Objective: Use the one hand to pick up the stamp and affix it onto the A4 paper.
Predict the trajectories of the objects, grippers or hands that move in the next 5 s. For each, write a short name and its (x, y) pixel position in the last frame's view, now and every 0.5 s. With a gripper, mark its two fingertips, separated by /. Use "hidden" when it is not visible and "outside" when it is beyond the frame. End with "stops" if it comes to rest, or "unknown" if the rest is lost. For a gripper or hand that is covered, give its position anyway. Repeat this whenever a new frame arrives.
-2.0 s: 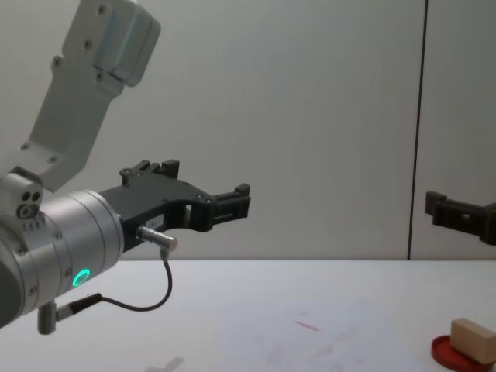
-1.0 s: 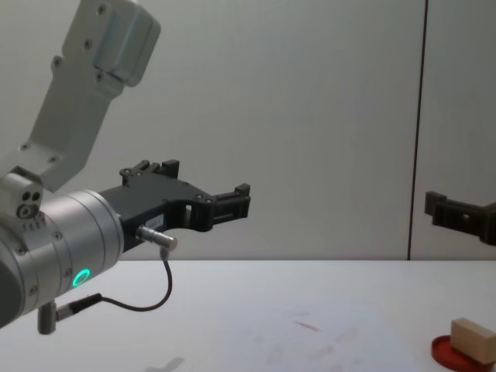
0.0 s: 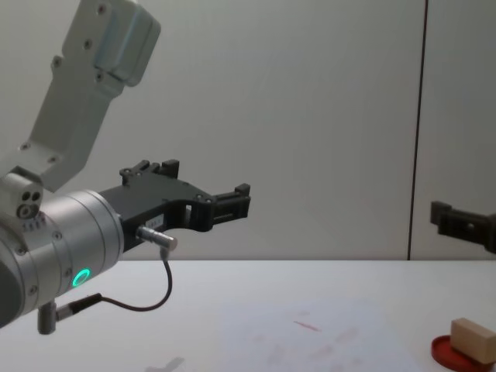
wooden block stamp: (474, 341) (474, 341) (474, 341) (474, 341) (474, 341) (474, 341) (474, 341) (475, 341) (477, 340) (481, 339) (479, 332)
robot's right gripper: (434, 213)/outside (473, 255)/outside (479, 273)/outside (476, 295)/outside (467, 311)/outside (459, 325)/outside (452, 330)/outside (451, 331)/outside (463, 329)/(490, 325) (470, 329)/(485, 326) (469, 325)/(484, 322)

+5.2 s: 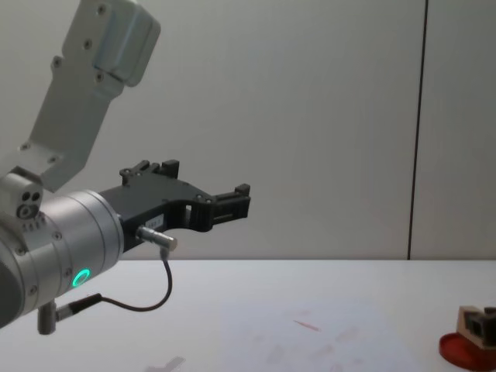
wooden block stamp: (477, 328) (474, 322) (475, 332) (476, 333) (476, 331) (476, 329) (473, 319) (458, 310) (427, 301) (395, 291) (373, 287)
robot's right gripper: (466, 318)/(481, 315) (463, 310)/(478, 307) (465, 322)/(479, 318) (465, 334)/(480, 330) (466, 340)/(480, 335) (464, 324)/(478, 319) (462, 309)/(476, 305) (451, 303)/(465, 299) (409, 288)/(422, 284) (381, 284)/(394, 279) (363, 280)/(377, 277)

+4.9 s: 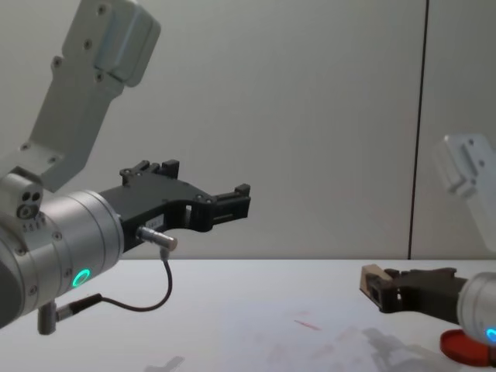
wooden block stamp: (376, 286) (360, 292) (350, 301) (343, 309) (336, 318) (332, 322) (331, 324) (332, 327) (334, 326) (331, 311) (326, 288)
robot's right gripper: (367, 280)/(380, 277) (351, 287)/(365, 284) (342, 296)/(355, 294) (334, 304)/(348, 302) (327, 313)/(340, 311) (322, 316)/(335, 314) (322, 321)/(335, 319) (322, 329)/(335, 326) (323, 334)/(337, 332) (318, 305)/(331, 303) (310, 272)/(324, 272)

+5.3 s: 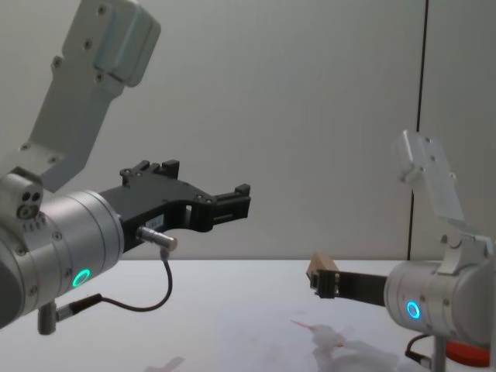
wooden block stamp: (322, 274) (325, 289) (328, 293) (334, 286) (341, 293) (350, 314) (355, 332) (357, 345) (359, 356) (361, 363) (362, 368)
robot's right gripper: (312, 277)/(326, 278) (316, 300)/(330, 301) (317, 297)/(331, 298) (324, 287)/(338, 286) (331, 298)/(345, 295) (342, 321)/(355, 318) (343, 340)/(357, 337) (345, 353)/(359, 348) (350, 365)/(363, 360) outside/(364, 370) outside

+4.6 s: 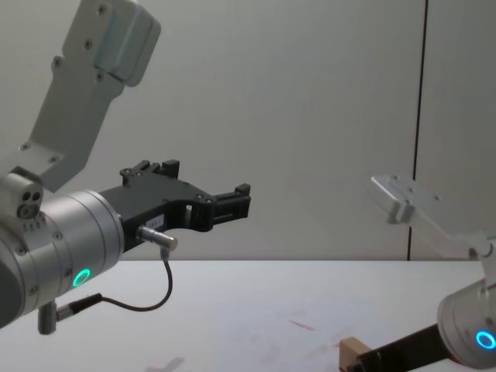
wooden block stamp: (361, 363) (362, 369) (362, 362) (365, 288) (404, 263) (459, 280) (494, 289) (494, 297) (486, 306) (478, 316) (477, 332)
robot's right gripper: outside/(364, 370) outside outside/(365, 369) (348, 289)/(361, 285) (395, 268)/(408, 265) (456, 293)/(470, 290) (493, 297)/outside (491, 303)/outside (476, 315)/(490, 314) (468, 325)/(482, 323) (454, 328)/(486, 325)

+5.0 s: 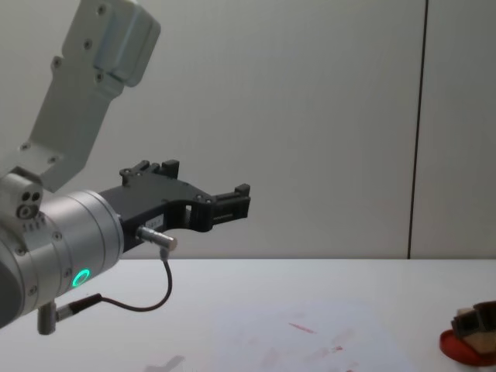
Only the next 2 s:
robot's right gripper: (454, 328)/(486, 325) (441, 329)/outside (426, 300)/(482, 291) (404, 258)/(458, 243) unknown

